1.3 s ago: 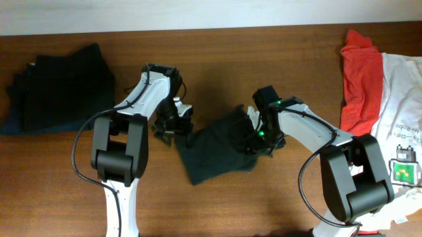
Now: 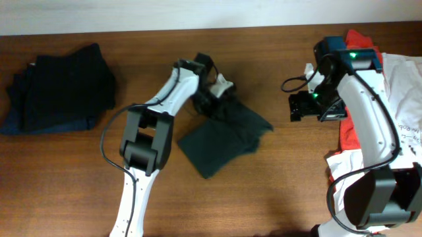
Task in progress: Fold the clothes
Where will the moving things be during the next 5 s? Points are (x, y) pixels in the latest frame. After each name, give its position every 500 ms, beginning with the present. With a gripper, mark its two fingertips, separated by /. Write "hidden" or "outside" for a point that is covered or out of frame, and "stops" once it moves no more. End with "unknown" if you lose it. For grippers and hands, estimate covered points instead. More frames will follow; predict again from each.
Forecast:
dark folded garment: (224, 137) (121, 85) (70, 82) (63, 89) stops
robot's left gripper: (224, 116)/(225, 116) (109, 51)/(110, 51) (38, 64)/(56, 59) (74, 56)/(104, 53) (128, 101)/(158, 100) (117, 127)/(151, 128) (105, 143)/(143, 146) stops
robot's right gripper: (293, 120)/(322, 119) (299, 119)/(328, 119) (299, 120)/(328, 120) (293, 117)/(325, 117) (286, 135)/(317, 139) (297, 143)/(332, 141) (302, 162)/(338, 161) (308, 157)/(346, 155) (299, 140)/(334, 137) (297, 144)/(331, 142) (297, 144)/(331, 142)

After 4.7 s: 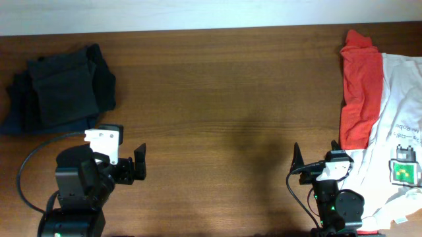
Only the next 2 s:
robot's left gripper: (105, 143)/(144, 147) (105, 146)/(143, 149) (117, 146)/(154, 151) (116, 149)/(152, 152) (115, 149)/(151, 152)

